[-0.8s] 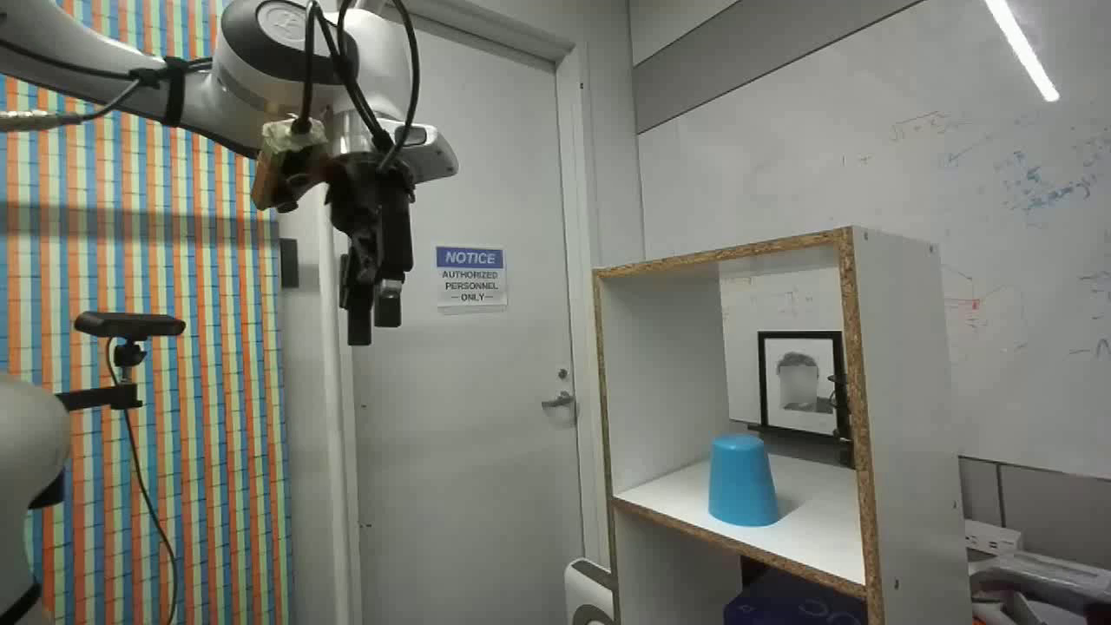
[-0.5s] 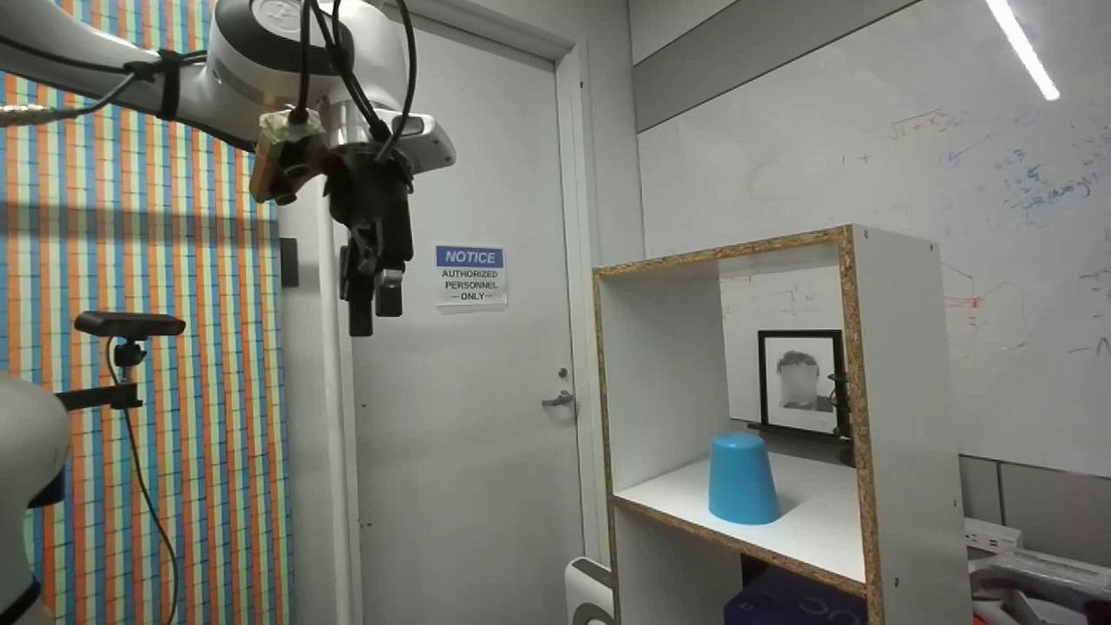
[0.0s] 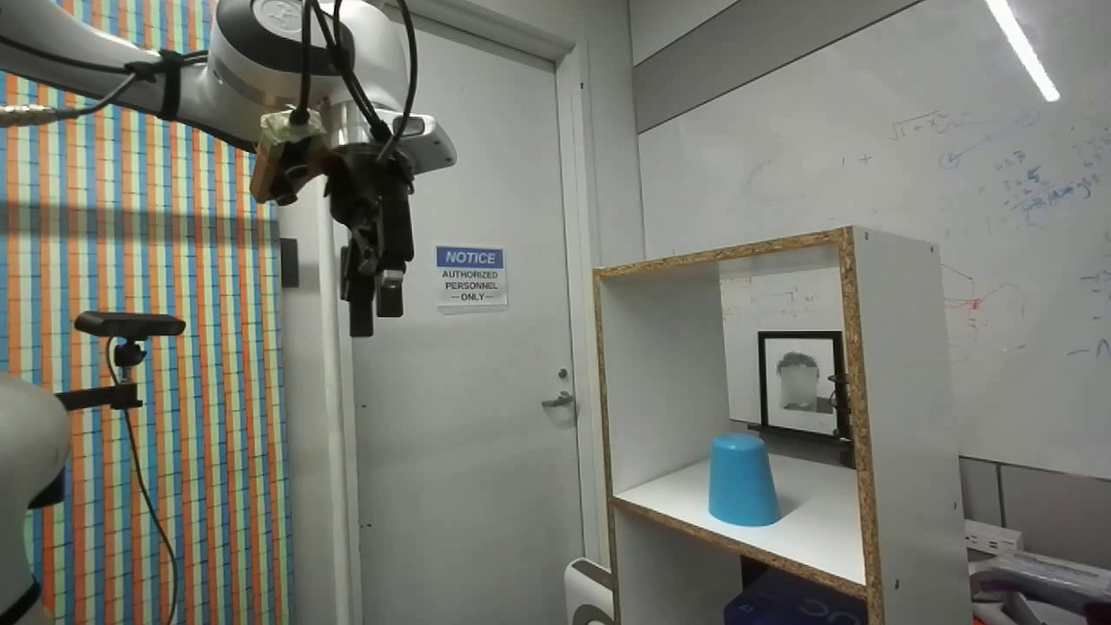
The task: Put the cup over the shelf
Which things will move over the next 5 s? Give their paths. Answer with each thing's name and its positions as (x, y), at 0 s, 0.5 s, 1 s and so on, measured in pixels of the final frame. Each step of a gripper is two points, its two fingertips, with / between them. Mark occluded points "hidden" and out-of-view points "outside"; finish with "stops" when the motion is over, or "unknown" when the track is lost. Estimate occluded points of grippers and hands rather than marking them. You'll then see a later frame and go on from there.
blue plastic cup: (743, 481) (743, 481) (743, 481) (743, 481) (743, 481) (743, 481) (743, 481) (740, 477) (723, 453) (699, 420) (674, 285)
gripper: (392, 315)/(366, 335) (392, 315)/(366, 335) (409, 319)/(381, 336) (519, 342)/(478, 340) (602, 417)/(548, 398) (670, 458)/(615, 429) (737, 463)/(678, 436) (764, 481)/(706, 453) (771, 486)/(723, 466) (753, 488)/(697, 467) (692, 300)/(645, 292)

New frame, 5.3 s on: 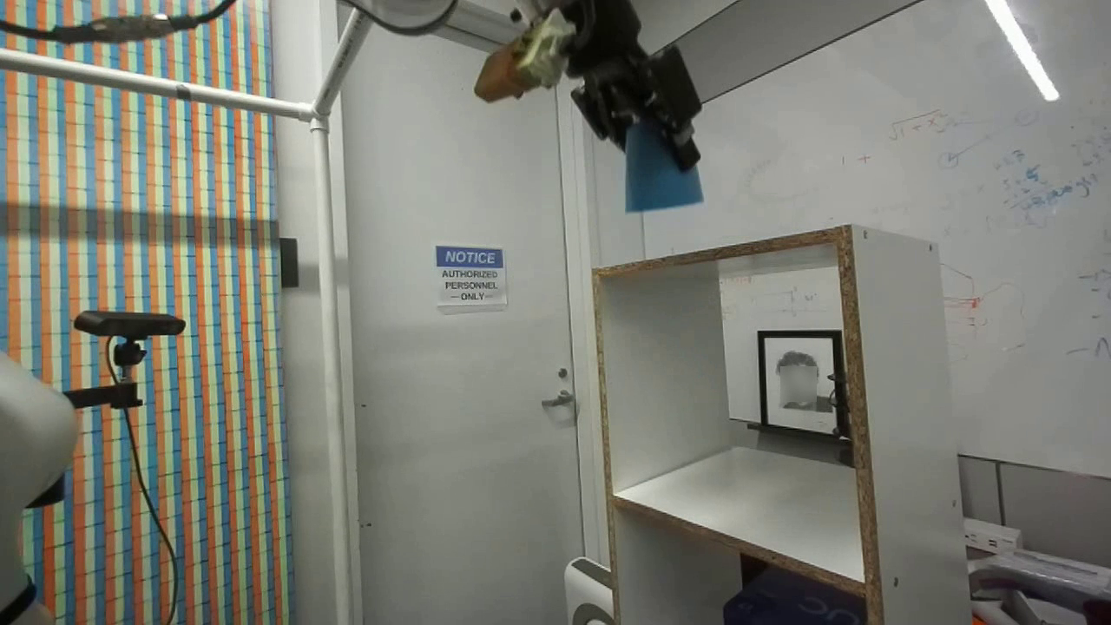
blue plastic cup: (661, 165) (723, 83) (811, 71) (878, 50) (883, 82) (876, 71) (850, 100) (841, 101) (769, 127) (764, 177) (771, 205)
gripper: (693, 165)/(650, 168) (757, 76)/(711, 85) (862, 64)/(802, 80) (957, 10)/(874, 32) (955, 69)/(878, 80) (935, 74)/(861, 82) (904, 103)/(837, 105) (900, 105)/(833, 107) (811, 131)/(760, 130) (801, 183)/(754, 178) (813, 195)/(751, 192)

